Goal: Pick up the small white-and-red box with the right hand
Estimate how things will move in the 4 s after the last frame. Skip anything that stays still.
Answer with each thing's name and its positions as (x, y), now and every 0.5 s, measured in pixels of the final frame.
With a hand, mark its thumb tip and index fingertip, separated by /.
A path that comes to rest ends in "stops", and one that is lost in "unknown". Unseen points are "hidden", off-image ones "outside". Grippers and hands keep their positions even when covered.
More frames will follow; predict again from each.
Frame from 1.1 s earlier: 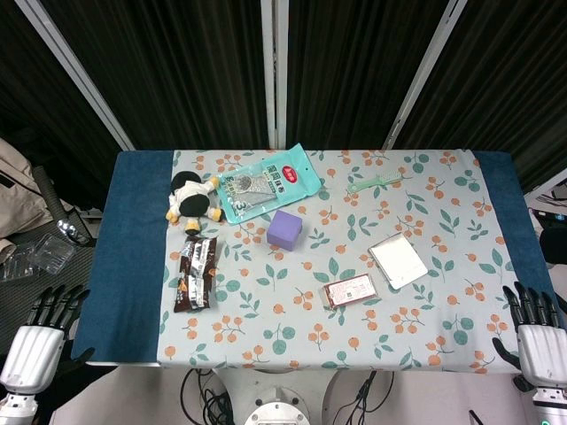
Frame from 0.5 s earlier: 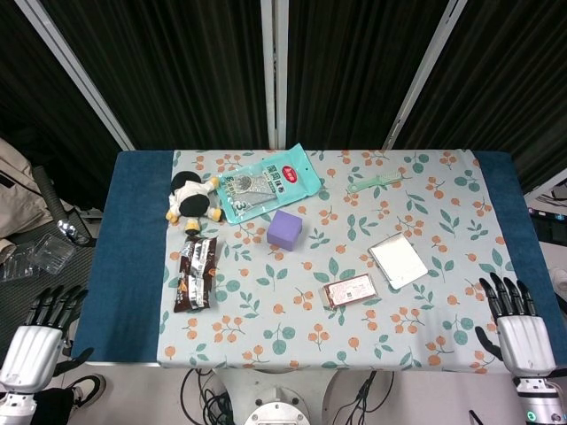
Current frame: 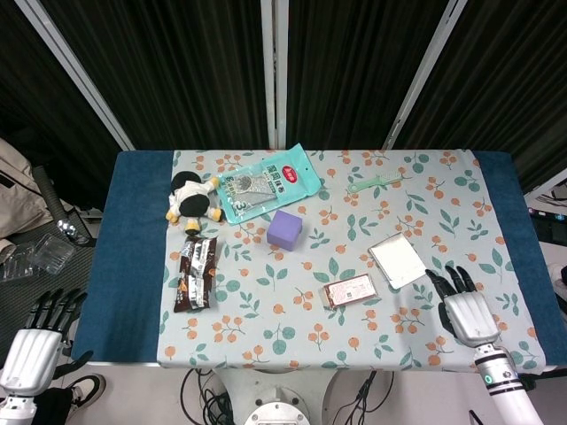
small white-and-red box: (350, 291) (350, 291) (350, 291) (350, 291) (350, 291) (350, 291) (348, 290) (387, 259) (404, 253)
right robot hand: (441, 304)/(426, 270) (410, 303)/(392, 273) (407, 304)/(388, 274) (396, 306)/(375, 271) (381, 311)/(357, 267) (354, 304)/(329, 266) (349, 304)/(331, 275) (387, 274)/(375, 242) (405, 272)/(393, 235)

